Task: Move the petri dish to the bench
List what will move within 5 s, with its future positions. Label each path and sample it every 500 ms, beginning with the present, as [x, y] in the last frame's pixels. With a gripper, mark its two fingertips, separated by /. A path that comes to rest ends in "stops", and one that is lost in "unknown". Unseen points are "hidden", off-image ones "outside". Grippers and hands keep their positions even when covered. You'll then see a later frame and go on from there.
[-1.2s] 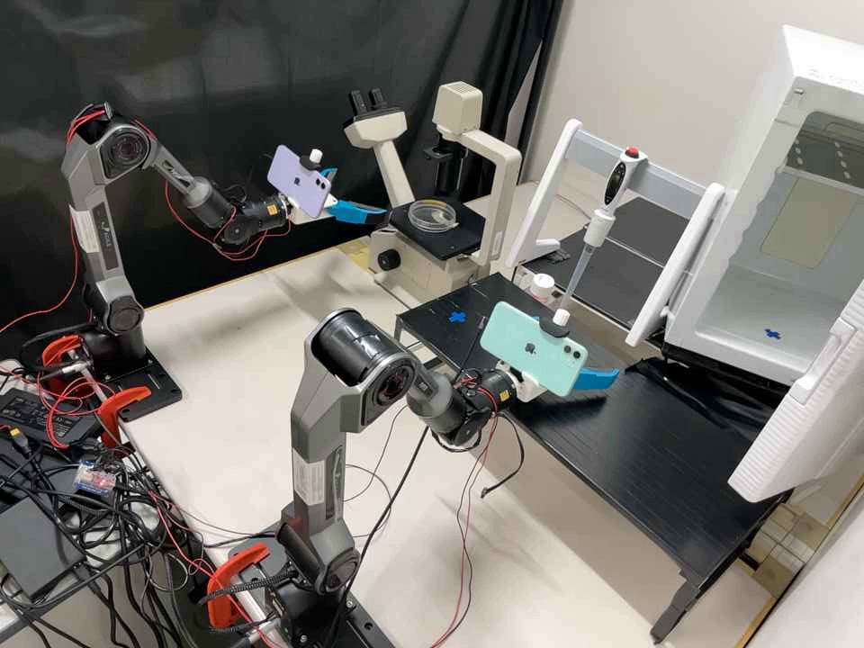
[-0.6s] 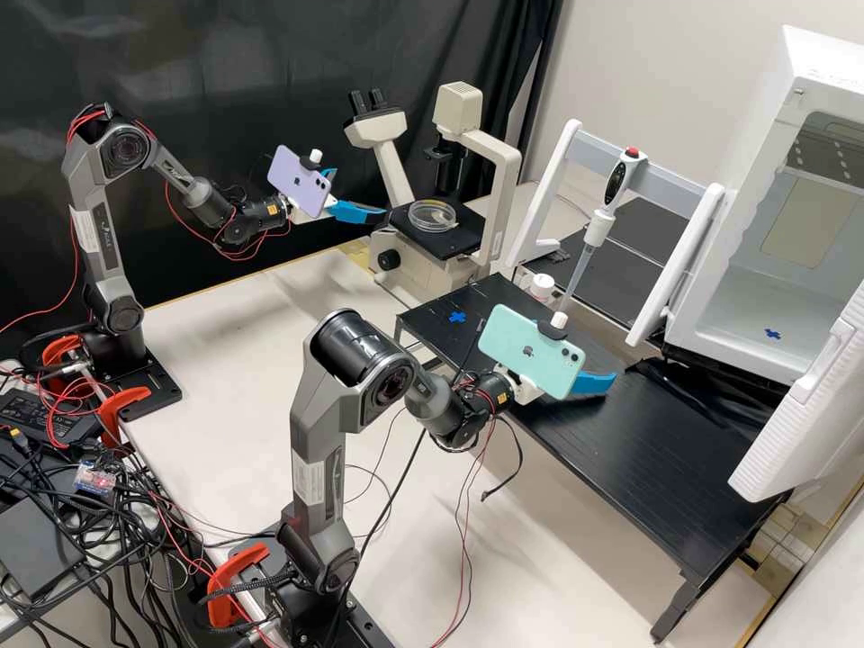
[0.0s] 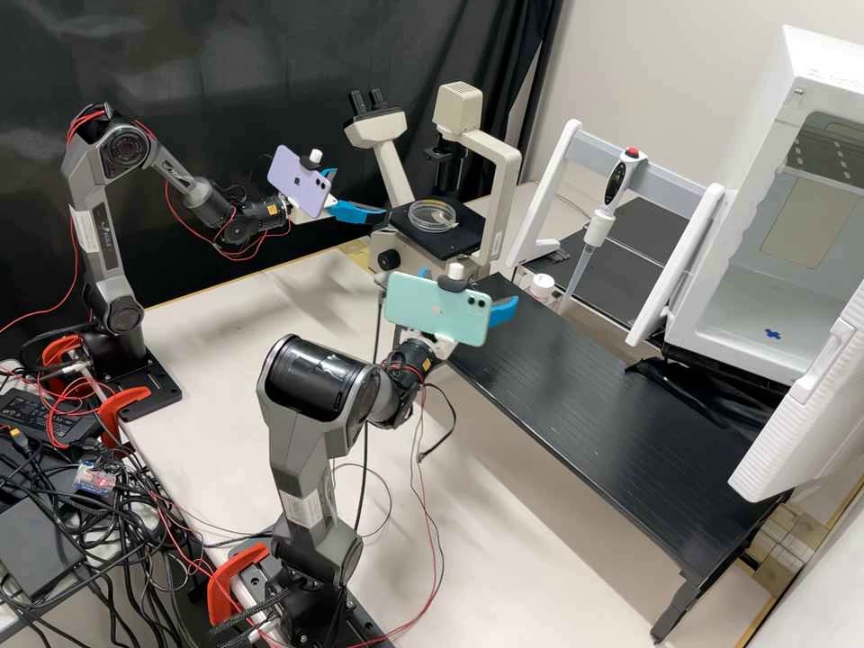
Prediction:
robot's right gripper: [519, 304]/[432, 272] [439, 209]/[350, 210] [442, 187]/[359, 196] [466, 177]/[383, 178] [467, 199]/[388, 195] [475, 212]/[398, 199] [478, 226]/[403, 209] [463, 226]/[387, 210] [467, 224]/[392, 204] [470, 227]/[395, 205] [458, 226]/[423, 216]

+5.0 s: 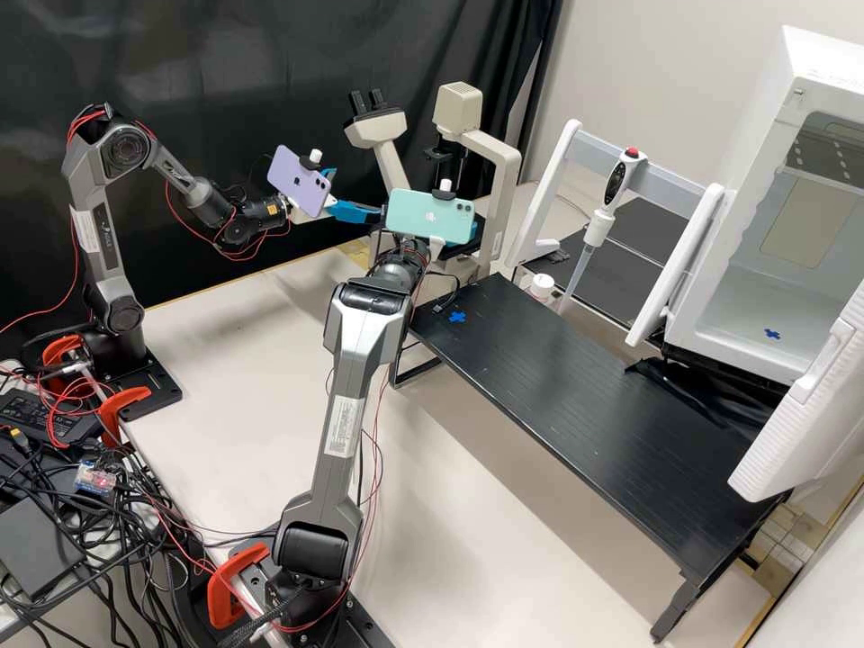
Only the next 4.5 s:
robot's right gripper: [458, 226]/[423, 216] [461, 228]/[427, 218] [463, 226]/[428, 216] [462, 226]/[428, 216] [455, 223]/[419, 213] [451, 211]/[414, 202] [449, 238]/[409, 233] [476, 279]/[435, 270] [485, 316]/[444, 303] [504, 334]/[418, 306]

